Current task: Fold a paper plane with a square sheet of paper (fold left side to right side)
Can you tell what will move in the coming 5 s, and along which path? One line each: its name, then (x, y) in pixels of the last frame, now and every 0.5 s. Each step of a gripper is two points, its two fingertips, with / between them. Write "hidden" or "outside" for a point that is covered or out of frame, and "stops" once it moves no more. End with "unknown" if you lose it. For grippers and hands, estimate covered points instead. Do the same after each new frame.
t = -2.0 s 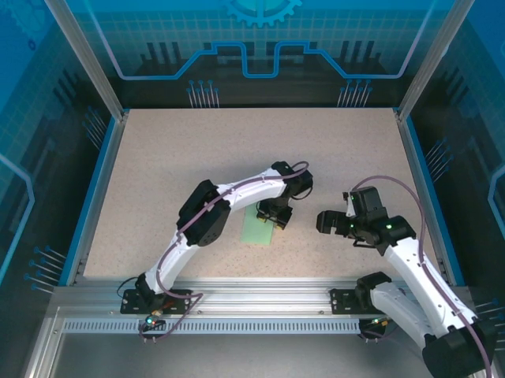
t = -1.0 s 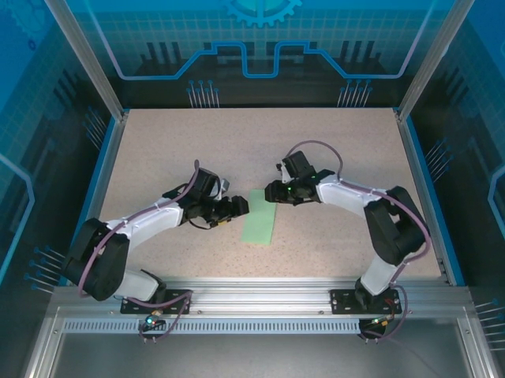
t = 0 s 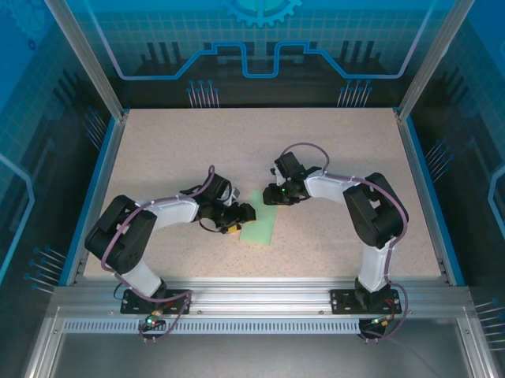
robot's left gripper: (240, 228)/(255, 221) (244, 226)/(256, 221) (247, 225)/(253, 223) (252, 226)/(252, 226) (254, 226)/(254, 226) (255, 226)/(255, 226) (255, 227)/(255, 226) (252, 229)/(255, 227) (243, 214)/(247, 212) (264, 209)/(266, 208) (266, 215)/(267, 215)
robot's right gripper: (267, 201)/(275, 201) (267, 201)/(276, 201) (265, 200)/(276, 200) (268, 197)/(284, 195) (270, 242)/(288, 224) (260, 254)/(274, 230) (256, 243)/(263, 231) (259, 238)/(259, 238) (259, 239)/(259, 239) (259, 238)/(259, 238) (264, 233)/(264, 233)

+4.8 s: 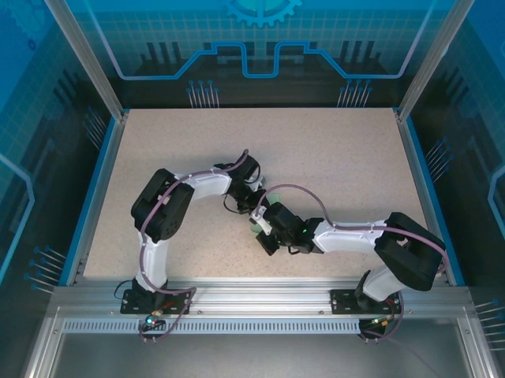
robot's left gripper: (266, 215)/(267, 214) (268, 215)/(268, 215) (268, 215)/(269, 215) (269, 215)/(269, 215) (269, 216)/(269, 215) (269, 216)/(269, 215) (269, 215)/(269, 215) (269, 215)/(269, 215) (267, 211)/(270, 211) (254, 205)/(256, 205) (264, 216)/(264, 216)
robot's right gripper: (260, 236)/(260, 236) (270, 229)/(270, 229) (277, 224)/(277, 224) stops

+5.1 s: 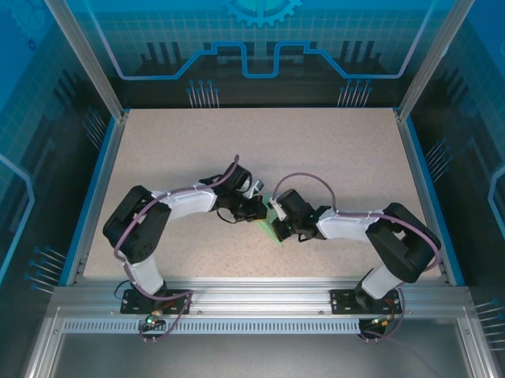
robot's right gripper: (276, 226)/(276, 226) (276, 226)/(276, 226) (275, 225)/(275, 225) (274, 226)/(277, 224) (277, 219)/(282, 218) (271, 232)/(271, 232) (267, 234)/(267, 234) (268, 236)/(268, 236) (271, 237)/(271, 237) (273, 238)/(273, 238) (279, 243)/(279, 243)

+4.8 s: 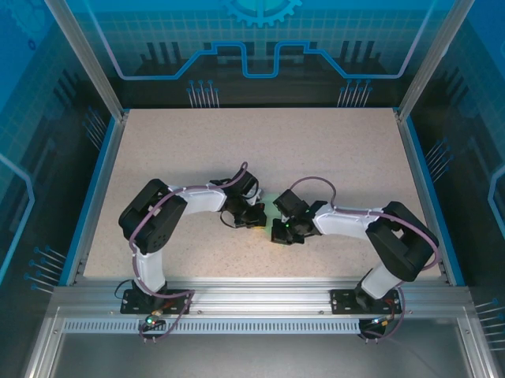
robot's left gripper: (263, 227)/(264, 227) (264, 227)/(264, 227) (264, 227)/(264, 227) (264, 227)/(265, 227) (262, 225)/(264, 225) (270, 234)/(271, 234) stops
robot's right gripper: (276, 240)/(276, 240) (285, 246)/(285, 246) (287, 245)/(287, 245) (280, 238)/(280, 238) stops

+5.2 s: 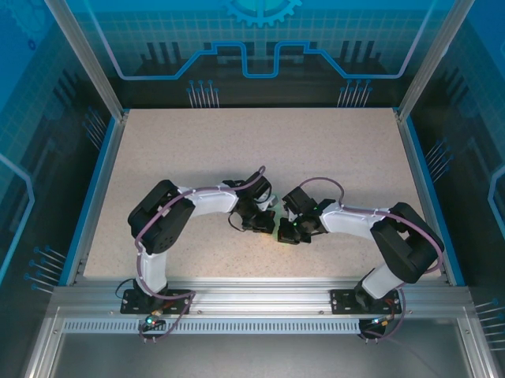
robot's left gripper: (270, 233)/(270, 233) (262, 225)/(262, 226) (255, 221)/(255, 221) (242, 207)/(246, 207) (234, 217)/(247, 213) (244, 223)/(257, 217) (251, 223)/(264, 217) (260, 220)/(269, 216) (264, 214)/(268, 212) stops
robot's right gripper: (281, 241)/(281, 241) (280, 240)/(280, 240) (280, 240)/(280, 240) (280, 239)/(281, 239) (279, 220)/(289, 218) (275, 220)/(281, 218) (278, 215)/(279, 215) (281, 217)/(287, 215) (282, 228)/(293, 222) (274, 236)/(285, 229) (273, 232)/(280, 228)

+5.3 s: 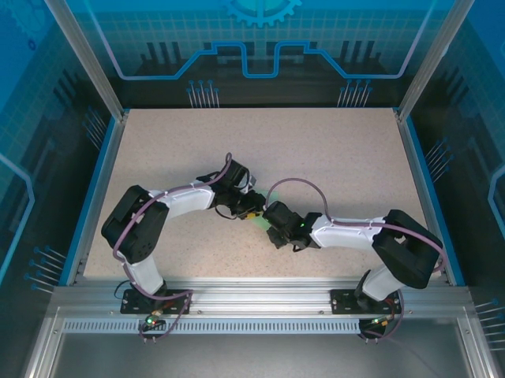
robot's left gripper: (259, 214)/(267, 211) (243, 200)/(257, 193) (247, 213)/(256, 209) (259, 218)/(269, 214) stops

